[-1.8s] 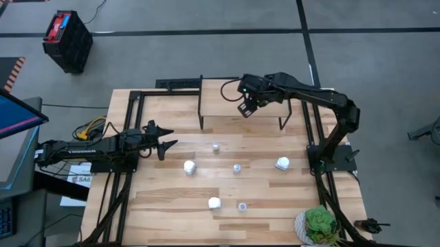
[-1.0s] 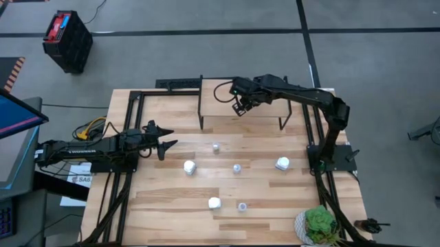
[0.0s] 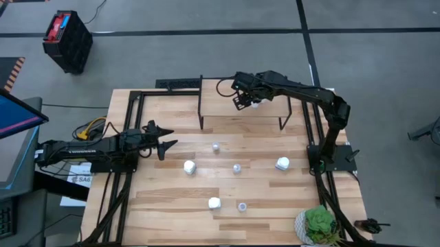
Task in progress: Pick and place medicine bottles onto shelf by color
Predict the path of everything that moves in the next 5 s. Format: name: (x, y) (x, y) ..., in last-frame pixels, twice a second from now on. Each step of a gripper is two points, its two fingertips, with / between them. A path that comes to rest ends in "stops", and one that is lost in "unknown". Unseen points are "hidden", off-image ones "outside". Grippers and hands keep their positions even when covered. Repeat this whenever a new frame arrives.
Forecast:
white medicine bottle: (256, 102) hidden hidden hidden hidden (265, 108) (259, 111) (258, 109) (260, 105) stops
robot's right gripper: (246, 100)/(256, 96) (247, 104)/(255, 99) (246, 103)/(255, 99) (247, 104)/(253, 101) (247, 102)/(252, 98) (261, 111)/(268, 108) (254, 115)/(261, 113) (251, 112)/(258, 112) (254, 107)/(262, 107) (253, 107)/(263, 107) (250, 109)/(261, 108)

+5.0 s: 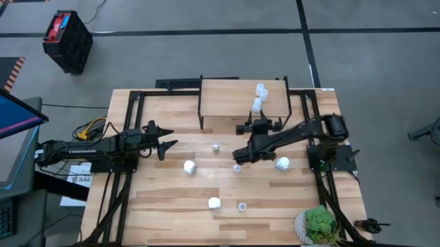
robot's right gripper: (250, 109)/(261, 108) (256, 106)/(264, 102) (257, 105)/(265, 102) (255, 105)/(262, 103) (254, 109)/(259, 105) (247, 106)/(251, 99) (251, 105)/(259, 96) (253, 104)/(261, 95) (253, 104)/(261, 95) (253, 105)/(261, 96) (251, 107)/(259, 99)

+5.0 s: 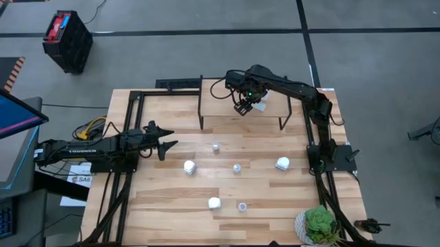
robot's right gripper: (251, 107)/(259, 99) (251, 109)/(258, 100) (253, 113)/(259, 103) (254, 112)/(258, 105) (251, 106)/(254, 102) (264, 93)/(270, 88) (277, 101)/(283, 99) (267, 102)/(274, 102) (261, 97)/(268, 97) stops

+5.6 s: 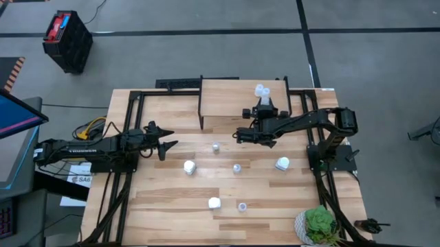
robot's right gripper: (260, 97)/(269, 97) (259, 95)/(269, 95) (251, 93)/(260, 89) (250, 91)/(256, 88) (248, 91)/(251, 89) (252, 89)/(255, 88) (257, 88)/(260, 86) (257, 85)/(259, 83) (262, 111)/(263, 108) (291, 137)/(293, 135) (269, 158)/(271, 155)

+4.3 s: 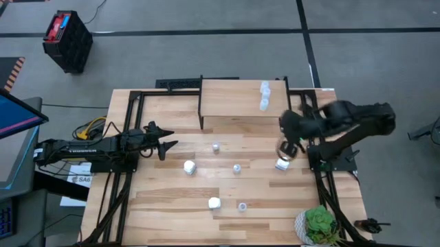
robot's right gripper: (282, 130)/(284, 127) (278, 153)/(280, 151) (257, 162)/(258, 159) (239, 158)/(240, 155) (231, 167)/(234, 155) (234, 176)/(237, 162) (234, 173)/(237, 160) (235, 170)/(237, 161) (225, 150)/(227, 144) (231, 97)/(235, 92) (240, 86)/(245, 83)

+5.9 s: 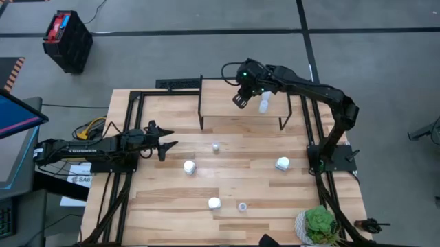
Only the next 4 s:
robot's right gripper: (238, 94)/(242, 89) (240, 97)/(245, 92) (240, 99)/(245, 93) (239, 99)/(245, 93) (227, 96)/(232, 88) (210, 140)/(210, 130) (204, 157)/(204, 148) (209, 152)/(210, 143) (214, 153)/(215, 144)

